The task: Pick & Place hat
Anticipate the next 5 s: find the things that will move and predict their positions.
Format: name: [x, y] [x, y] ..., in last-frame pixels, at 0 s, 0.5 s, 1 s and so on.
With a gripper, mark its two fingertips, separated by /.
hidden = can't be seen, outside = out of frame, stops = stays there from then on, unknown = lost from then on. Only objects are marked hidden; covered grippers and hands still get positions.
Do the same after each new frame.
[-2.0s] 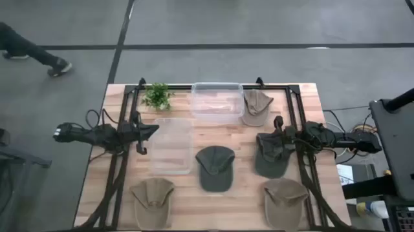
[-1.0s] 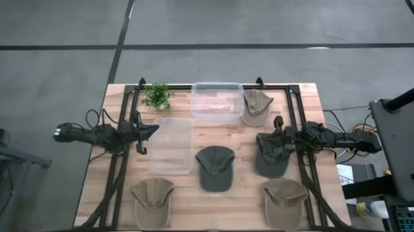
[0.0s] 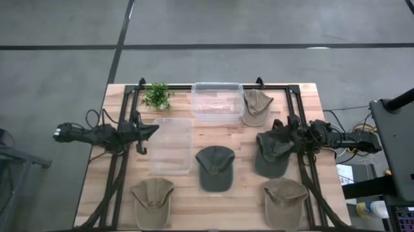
tan baseball cap: [257, 107] [257, 107] [257, 107] [257, 107] [257, 107] [257, 107] [257, 107] [258, 105] [262, 100] [262, 91] [257, 83]
robot's right gripper: [265, 132]/[265, 132] [265, 116]/[265, 116] [264, 113]/[267, 114] [265, 119]/[272, 122] [267, 121]/[272, 125] [267, 116]/[271, 121] [265, 114]/[269, 118] [264, 116]/[264, 117] [273, 110]/[273, 110] [278, 94]/[278, 94] [277, 84]/[277, 84]

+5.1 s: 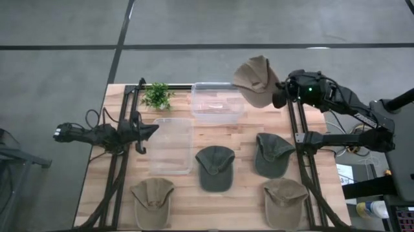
tan baseball cap: [256, 82] [233, 92] [215, 97] [215, 98] [215, 101] [216, 105] stops
robot's right gripper: [274, 84]/[274, 84] [250, 87]/[251, 87] [228, 85]/[228, 85] [224, 85]/[224, 85] [223, 89]/[223, 89] [222, 95]/[223, 93] [221, 94]/[225, 86] [218, 104]/[222, 97] [218, 120]/[221, 112] [217, 133]/[220, 125] [219, 146]/[223, 138]

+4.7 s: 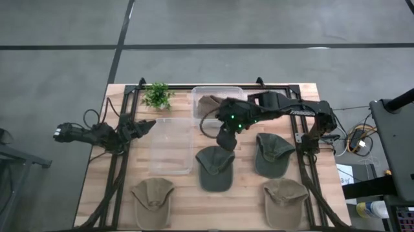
dark green baseball cap: [215, 168] [215, 168] [215, 168] [215, 168] [215, 168] [215, 168] [215, 168] [214, 166] [215, 160] [212, 145] [194, 123]
robot's left gripper: [155, 123]/[155, 123] [155, 121]/[155, 122] [152, 117]/[152, 117] [143, 112]/[142, 112] [142, 113]/[142, 113] [141, 113]/[141, 113] [141, 113]/[141, 113] [138, 111]/[138, 111] [138, 111]/[138, 111] [138, 111]/[138, 111] [129, 106]/[128, 106]
robot's right gripper: [217, 138]/[221, 130] [221, 152]/[225, 144] [230, 164]/[235, 158] [227, 179]/[234, 176] [226, 181]/[235, 179] [223, 177]/[231, 176] [227, 176]/[228, 176] [230, 173]/[230, 173] [232, 168]/[232, 168] [230, 155]/[230, 155] [209, 136]/[209, 136]

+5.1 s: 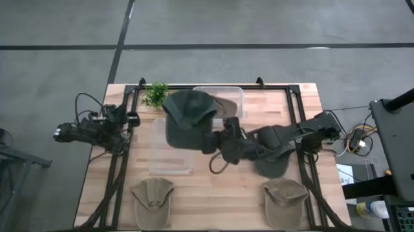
dark green baseball cap: [190, 119] [173, 122] [163, 140] [166, 139] [169, 144] [172, 148] stops
robot's left gripper: [127, 106]/[126, 106] [120, 103]/[120, 103] [116, 101]/[115, 101] [115, 101]/[114, 101] [115, 101]/[114, 101] [115, 101]/[114, 101] [115, 101]/[114, 101] [137, 113]/[137, 113] [153, 118]/[153, 119] [164, 122]/[164, 122] [169, 124]/[169, 124]
robot's right gripper: [204, 132]/[204, 132] [187, 134]/[188, 134] [180, 148]/[180, 148] [181, 145]/[182, 145] [178, 146]/[185, 145] [176, 143]/[187, 141] [176, 145]/[186, 141] [202, 152]/[212, 148] [222, 158]/[233, 154] [241, 186]/[251, 183] [253, 195]/[262, 194]

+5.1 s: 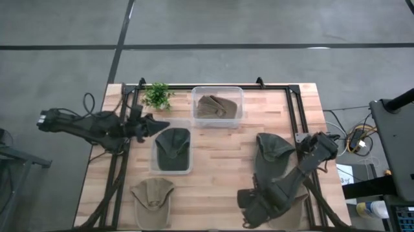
dark green baseball cap: [273, 155] [273, 155] [273, 155] [273, 155] [273, 155] [273, 155] [273, 155] [273, 155] [273, 155] [269, 153] [259, 146]
robot's left gripper: [169, 124]/[169, 124] [176, 134]/[176, 134] [203, 145]/[203, 145] [226, 149]/[229, 151] [229, 153]/[235, 156] [215, 138]/[219, 143] [195, 122]/[198, 127] stops
robot's right gripper: [256, 197]/[265, 196] [247, 191]/[254, 189] [246, 161]/[250, 157] [262, 144]/[266, 139] [264, 151]/[267, 146] [272, 176]/[275, 175] [277, 175]/[282, 174] [280, 175]/[290, 174] [279, 171]/[289, 170] [274, 167]/[283, 166] [272, 161]/[273, 161]

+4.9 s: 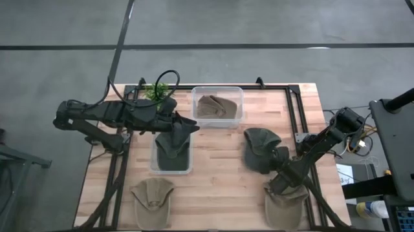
dark green baseball cap: [261, 149] [252, 136] [244, 123] [235, 110] [228, 100] [224, 97] [220, 100] [205, 110] [185, 126] [170, 139] [172, 141]
robot's left gripper: [196, 122]/[199, 126] [196, 122]/[199, 126] [196, 119]/[200, 124] [197, 119]/[200, 122] [197, 114]/[201, 118] [200, 116]/[202, 119] [197, 121]/[197, 121] [178, 115]/[178, 115] [156, 129]/[156, 129] [153, 149]/[154, 149] [158, 155]/[159, 155]
robot's right gripper: [272, 161]/[274, 161] [268, 162]/[268, 162] [257, 153]/[257, 153] [250, 128]/[250, 128] [241, 117]/[241, 117] [239, 118]/[239, 117] [237, 122]/[238, 121] [240, 122]/[245, 117] [244, 122]/[249, 115] stops

